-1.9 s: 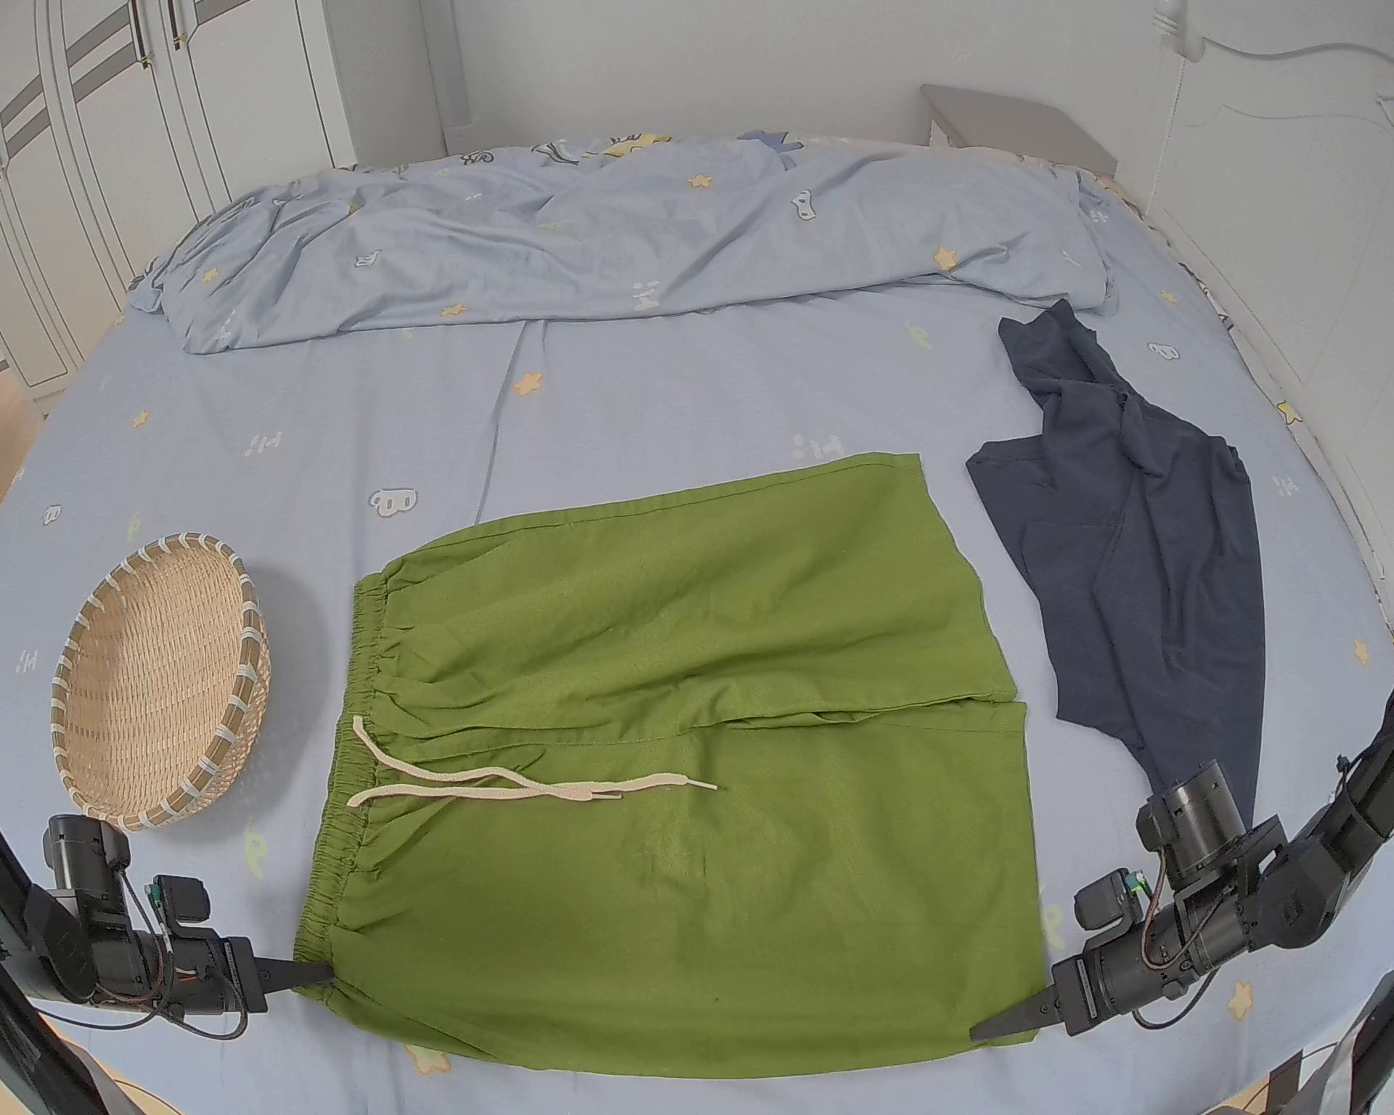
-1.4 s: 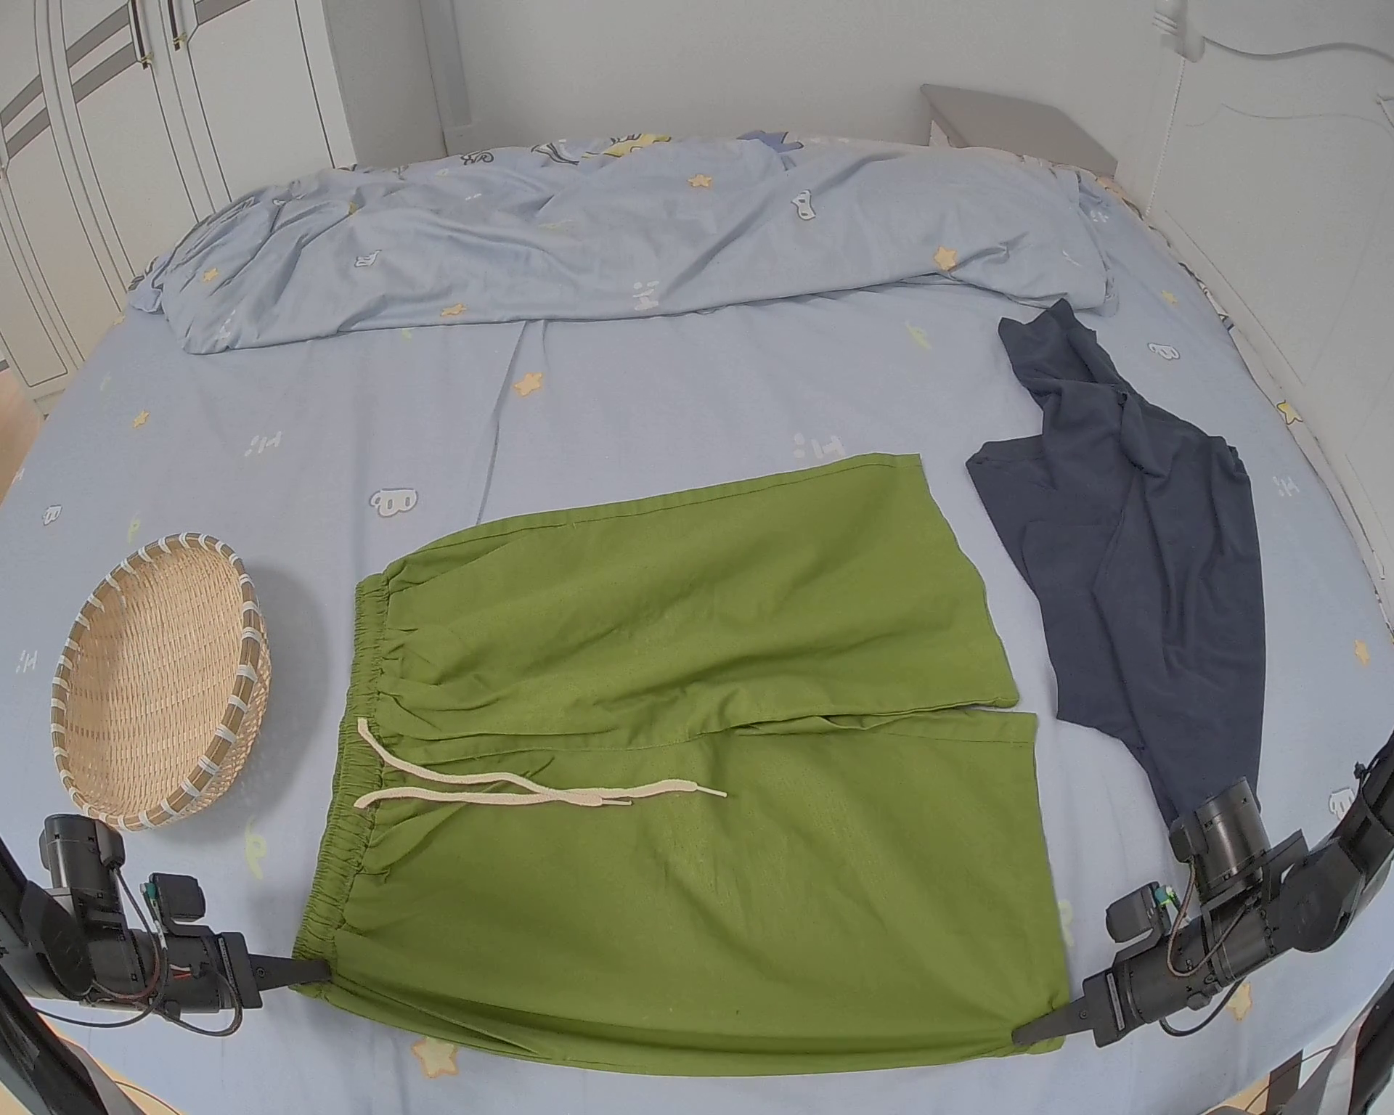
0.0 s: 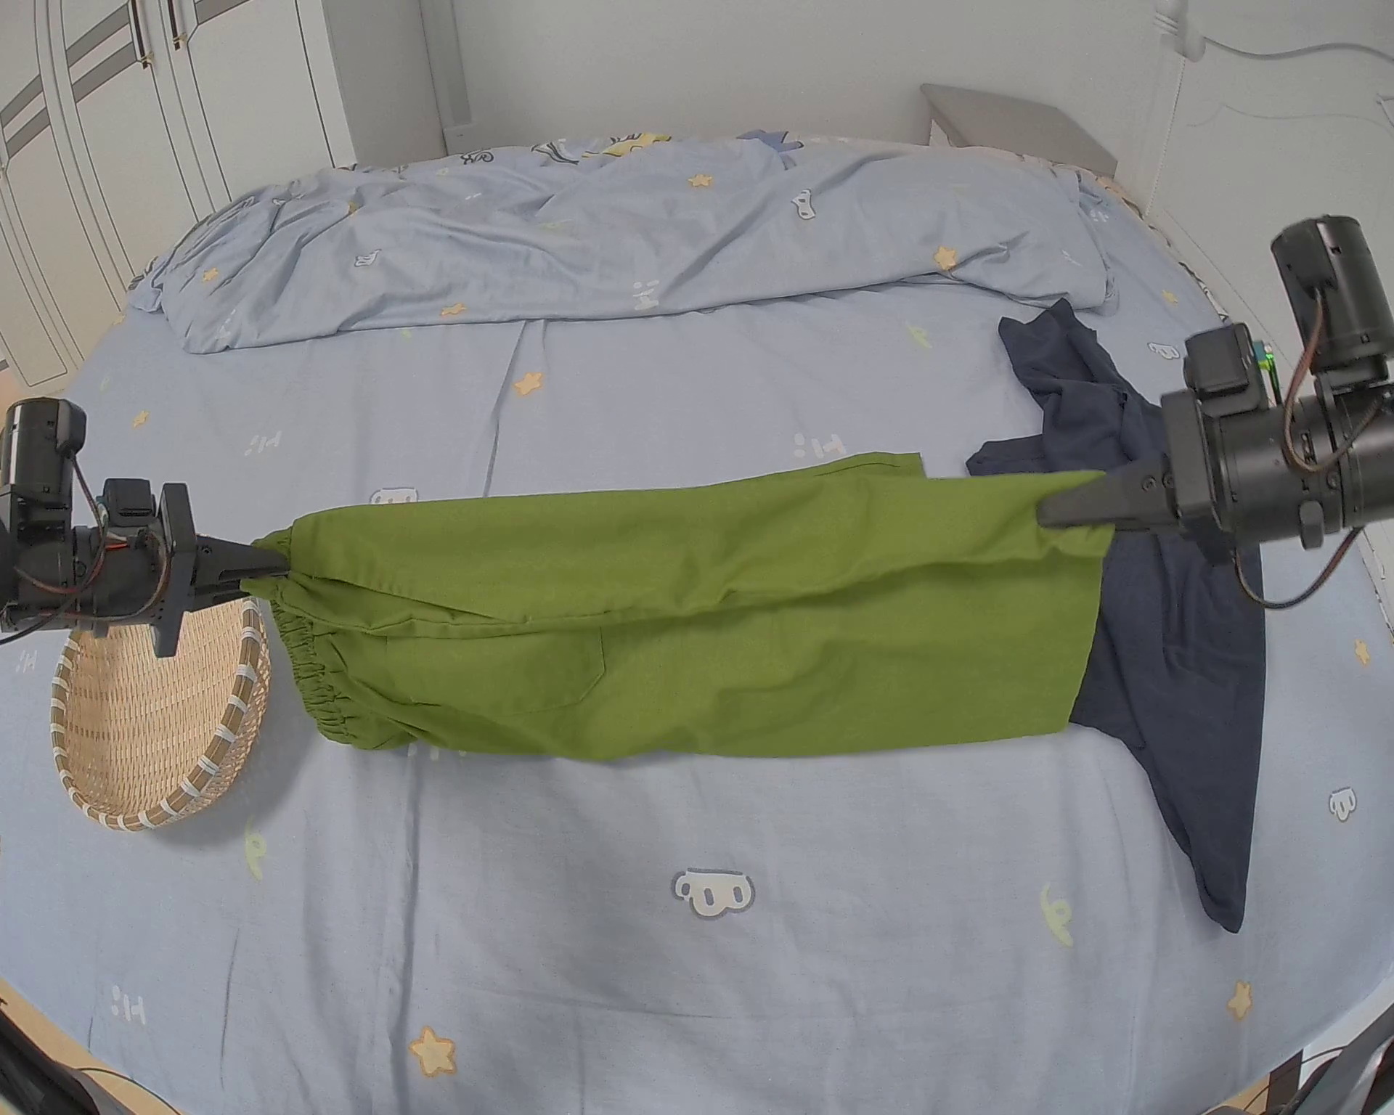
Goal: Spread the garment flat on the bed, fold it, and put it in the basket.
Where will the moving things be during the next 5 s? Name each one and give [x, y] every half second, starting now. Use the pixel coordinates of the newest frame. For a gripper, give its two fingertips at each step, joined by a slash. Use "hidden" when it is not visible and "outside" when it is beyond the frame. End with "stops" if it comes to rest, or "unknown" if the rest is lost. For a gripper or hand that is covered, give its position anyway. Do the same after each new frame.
green shorts: [701, 612] [701, 594] [693, 581] [684, 592] [684, 601] [680, 610] [676, 612] stops
robot's left gripper: [271, 560]/[275, 550] [314, 529]/[318, 520] [322, 508]/[326, 499] [333, 524]/[338, 516] [345, 533]/[349, 525] [349, 541]/[353, 533] [346, 550]/[353, 537] [355, 564]/[394, 482] [370, 432]/[384, 343] [355, 434]/[363, 343] [349, 478]/[374, 384]
robot's right gripper: [1033, 522]/[1039, 525] [967, 424]/[974, 428] [949, 398]/[956, 401] [934, 420]/[940, 423] [931, 443]/[937, 446] [916, 469]/[922, 471] [898, 484]/[917, 490] [856, 483]/[937, 505] [868, 474]/[949, 499] [862, 466]/[945, 490] [844, 463]/[926, 487]

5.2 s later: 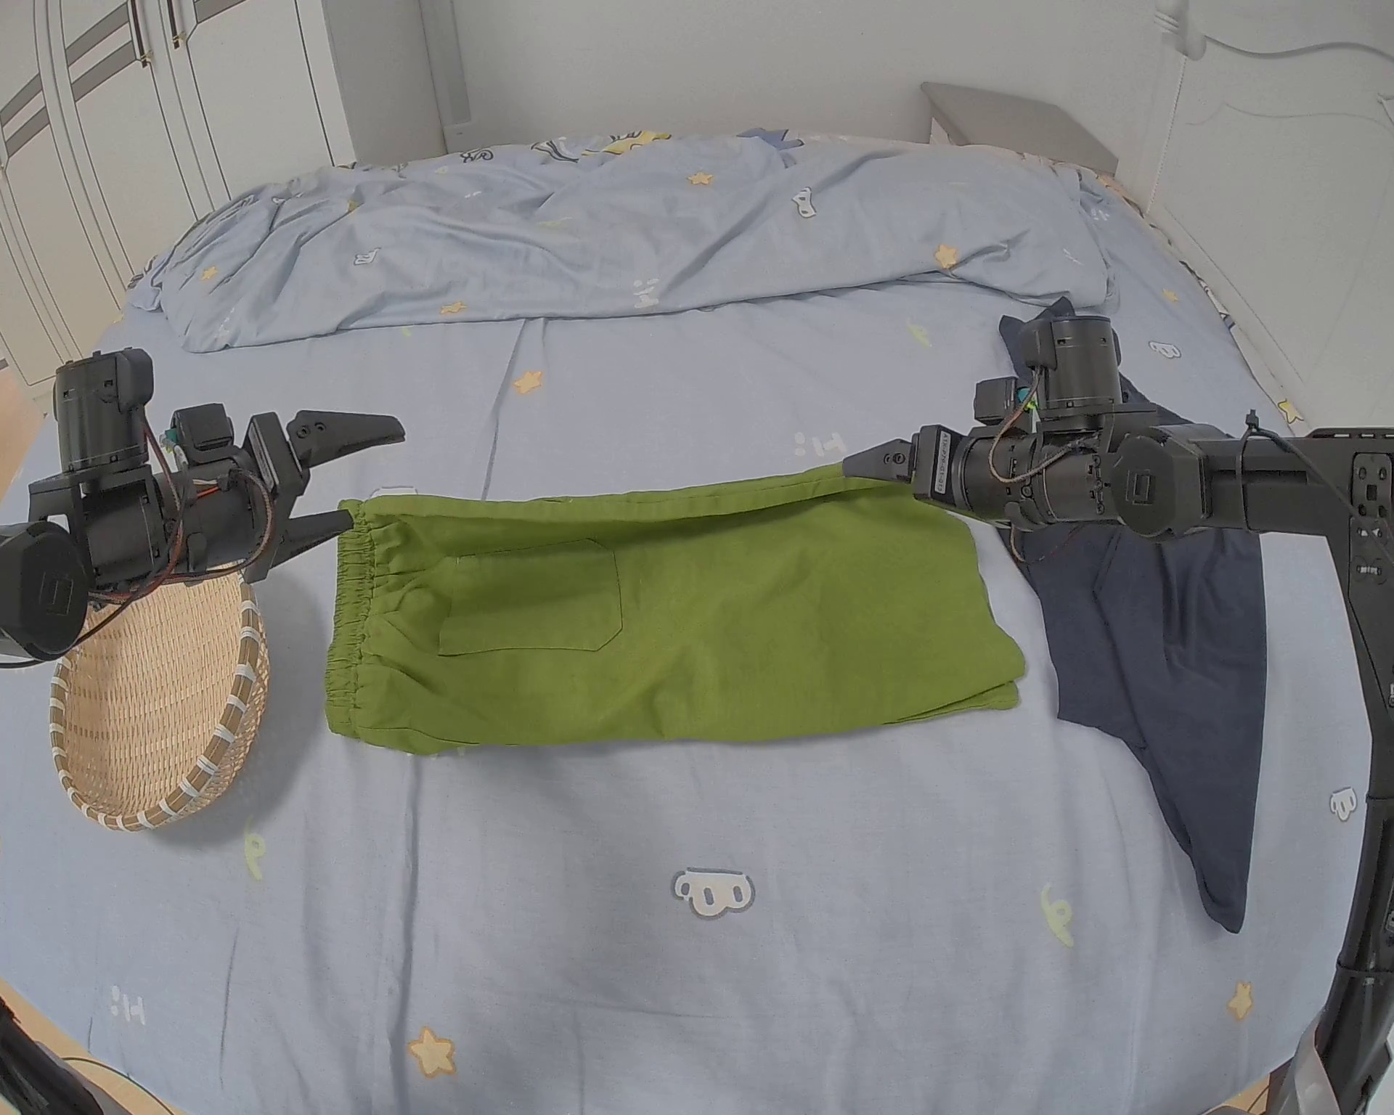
robot's left gripper: [343, 500]/[390, 417] [358, 499]/[418, 421] [365, 507]/[426, 432] [372, 521]/[433, 449] [354, 627]/[414, 572] [342, 654]/[398, 603] [371, 640]/[413, 582] [380, 639]/[403, 606] [381, 619]/[388, 610] [374, 607]/[381, 598] [376, 605]/[382, 595]
robot's right gripper: [841, 478]/[922, 500] [817, 471]/[893, 498] [821, 465]/[891, 504] [878, 277]/[941, 336] [967, 424]/[1021, 496] [984, 441]/[1036, 514] [982, 446]/[1034, 519] [982, 446]/[1035, 518] [973, 471]/[1028, 541] [958, 577]/[1022, 619] [944, 630]/[1001, 665]

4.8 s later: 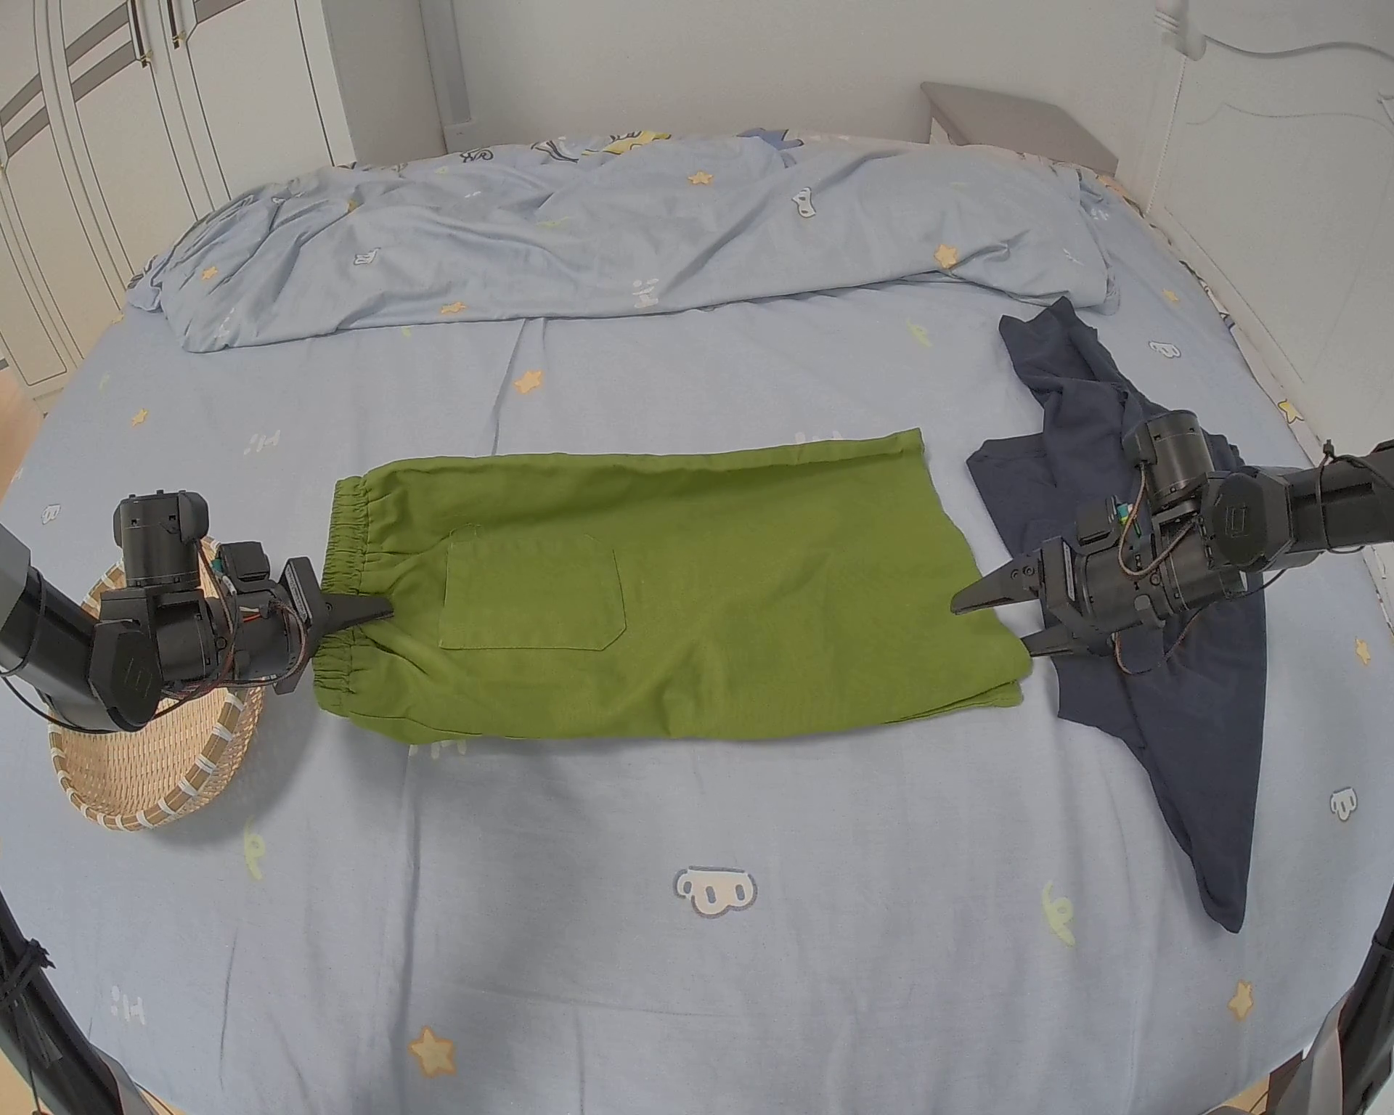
green shorts: [664, 592] [664, 592] [664, 592] [667, 605] [664, 678] [654, 788] [643, 858] [630, 858] [604, 853] [578, 848] [591, 842]
robot's left gripper: [374, 605]/[381, 595] [377, 606]/[383, 596] [376, 606]/[383, 597] [372, 607]/[379, 598] [341, 665]/[349, 656] [319, 803]/[327, 797] [300, 840]/[308, 836] [299, 821]/[307, 818] [258, 783]/[267, 781] [193, 748]/[203, 746] [287, 741]/[302, 745]
robot's right gripper: [949, 613]/[1007, 651] [933, 640]/[981, 680] [961, 651]/[985, 678] [979, 674]/[983, 679] [1020, 744]/[1024, 748] [1009, 928]/[1014, 929] [1001, 990]/[1006, 989] [983, 962]/[1036, 946] [1053, 764]/[1118, 753] [1071, 750]/[1137, 738] [1071, 751]/[1136, 739]

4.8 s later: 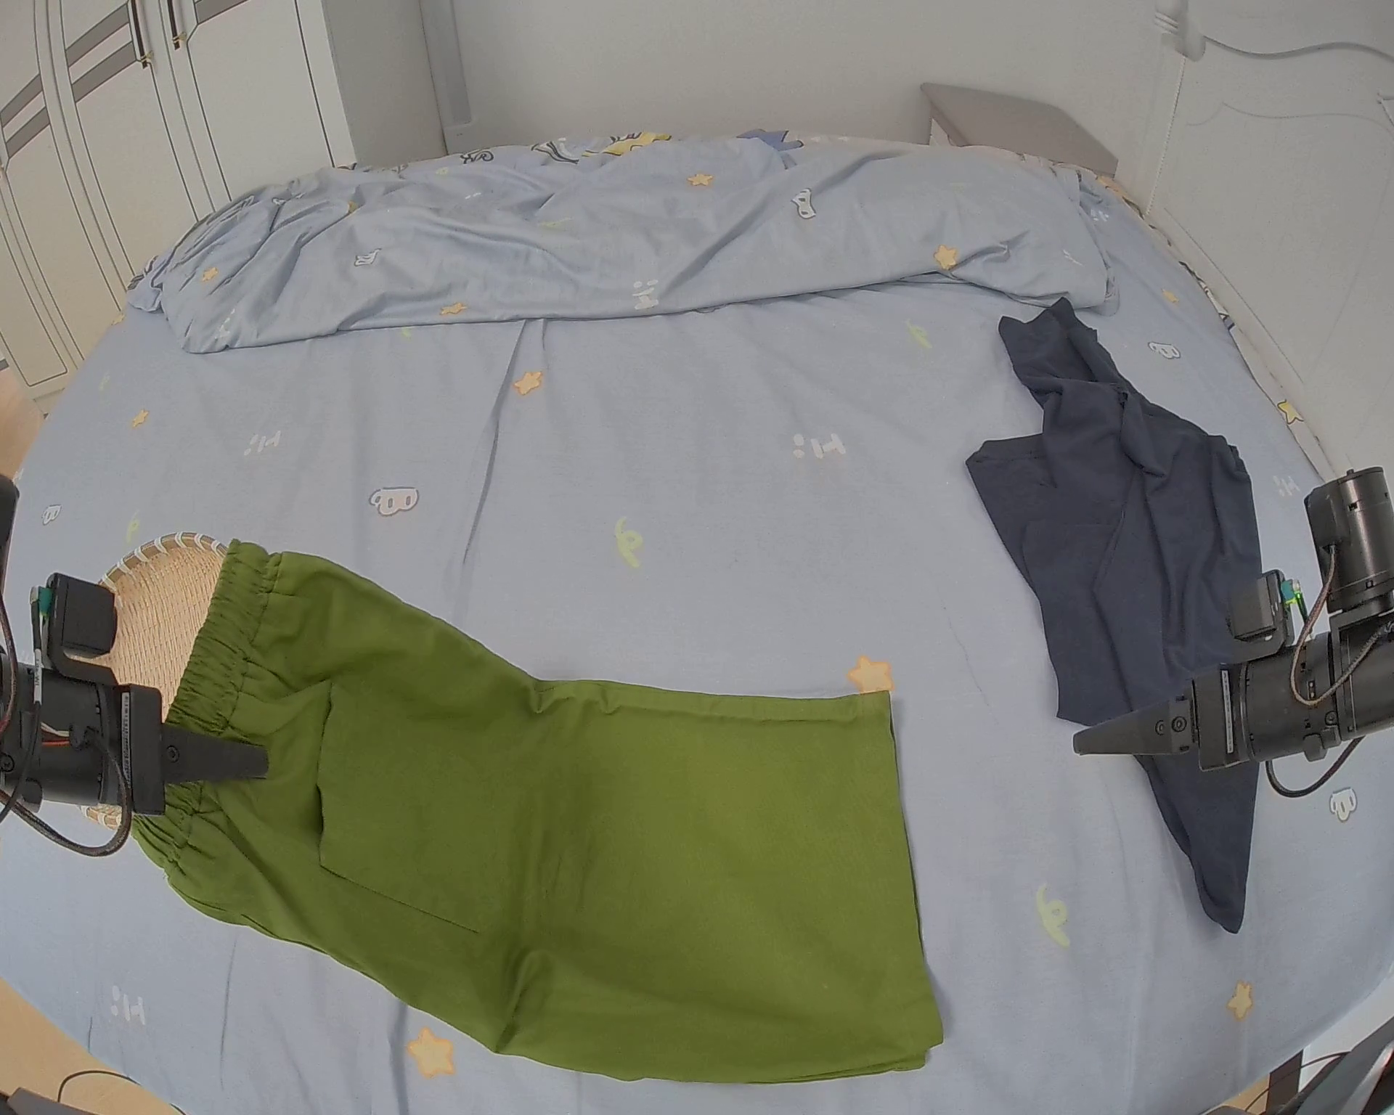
green shorts: [562, 845] [635, 839] [697, 841] [720, 853] [735, 870] [738, 878] [738, 878] [739, 878] [743, 876] [751, 868] [725, 860]
robot's left gripper: [243, 741]/[255, 742] [446, 752]/[467, 755] [661, 801]/[688, 800] [751, 823]/[777, 820] [769, 845]/[920, 830] [672, 792]/[820, 747] [536, 793]/[617, 761] [533, 880]/[610, 862] [605, 881]/[682, 878] [641, 873]/[705, 860] [643, 845]/[650, 842]
robot's right gripper: [1072, 750]/[1137, 738] [1067, 756]/[1133, 744] [1060, 769]/[1127, 756] [1052, 778]/[1120, 763] [1047, 783]/[1115, 768] [1037, 795]/[1105, 775] [1032, 809]/[1098, 780] [1047, 805]/[1108, 773] [1048, 808]/[1109, 776] [1033, 823]/[1097, 791] [1023, 834]/[1089, 799]

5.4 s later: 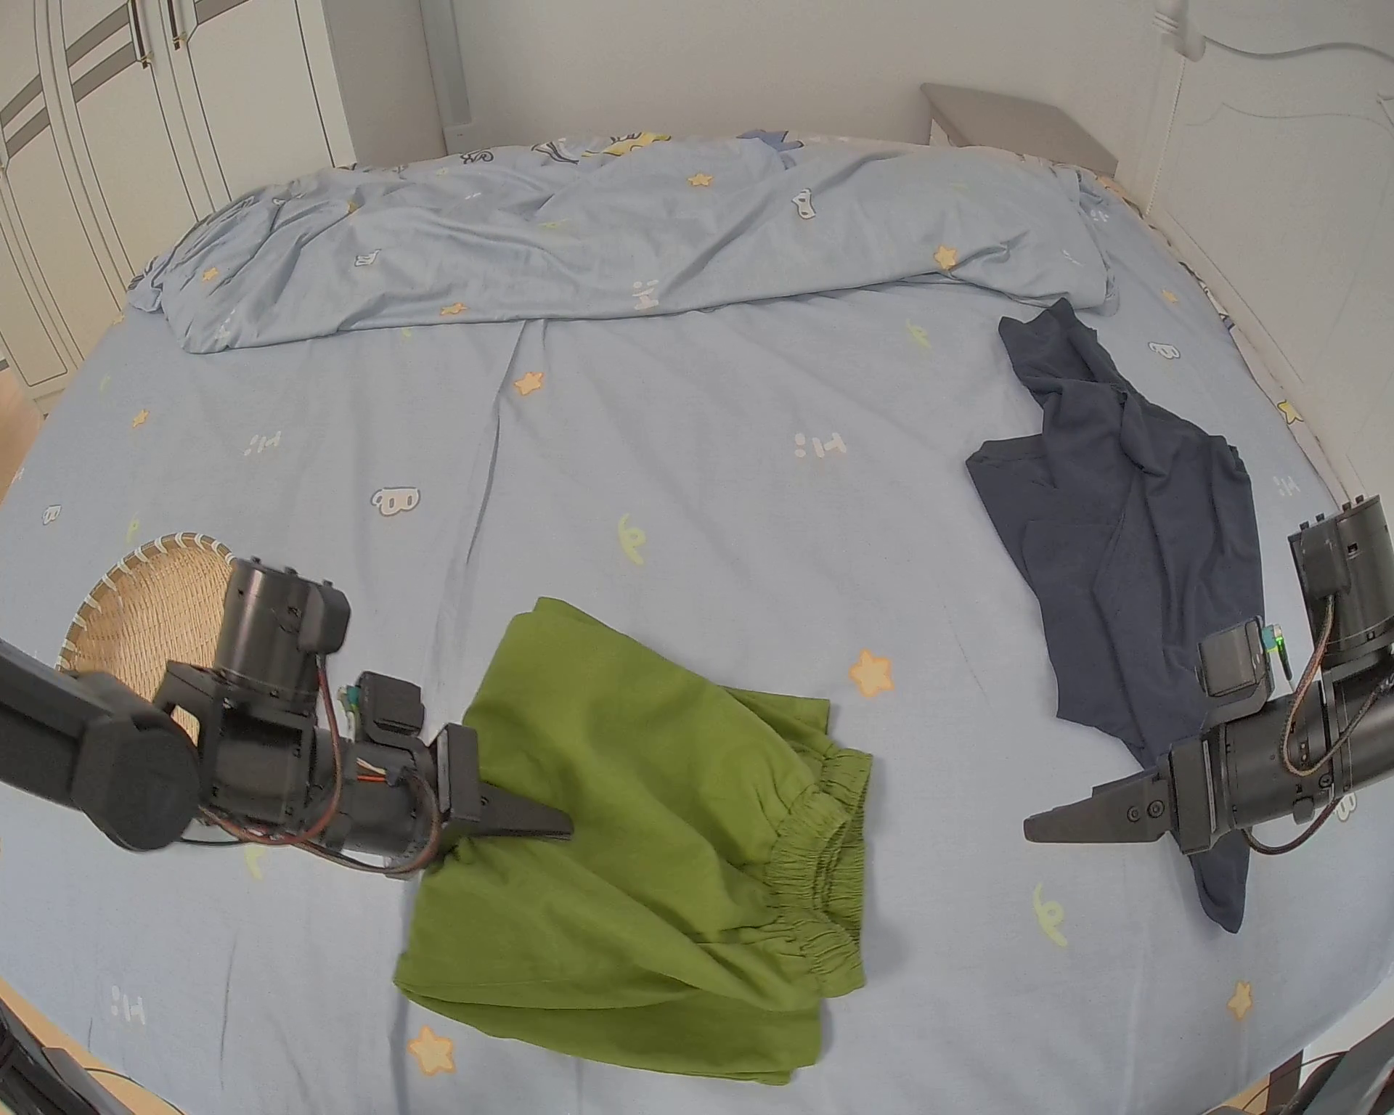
green shorts: [636, 852] [442, 773] [427, 769] [428, 785] [439, 816] [422, 794] [394, 728] [366, 662] [322, 697] stops
robot's left gripper: [557, 816]/[564, 811] [392, 696]/[399, 693] [357, 665]/[363, 661] [384, 716]/[391, 714] [417, 766]/[425, 766] [394, 694]/[401, 694] [303, 436]/[307, 432] [265, 576]/[269, 572] [237, 688]/[240, 684] [248, 674]/[259, 666] [158, 646]/[223, 616]

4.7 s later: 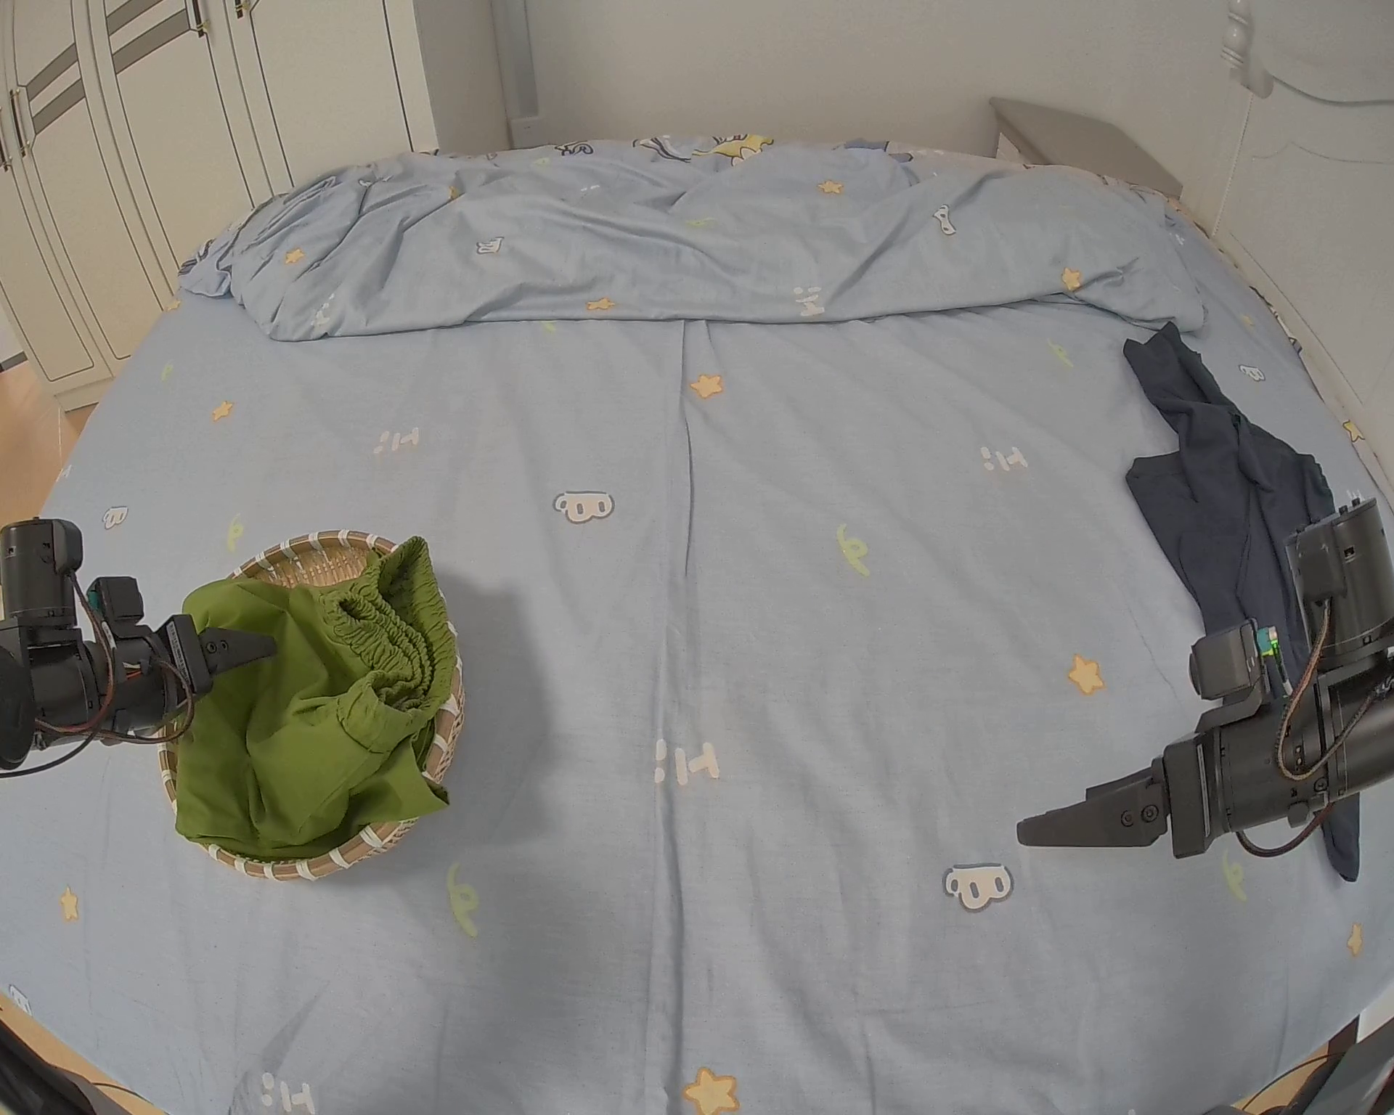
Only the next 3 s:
robot's left gripper: [213, 670]/[266, 633] [120, 627]/[186, 601] [52, 685]/[114, 698] [109, 961]/[193, 1073] [67, 931]/[162, 980] stops
robot's right gripper: [1016, 839]/[1081, 802] [1045, 798]/[1111, 763] [1237, 789]/[1280, 724] [1298, 996]/[1347, 885] [1292, 950]/[1363, 885] [1314, 931]/[1386, 884] [1313, 932]/[1386, 884]

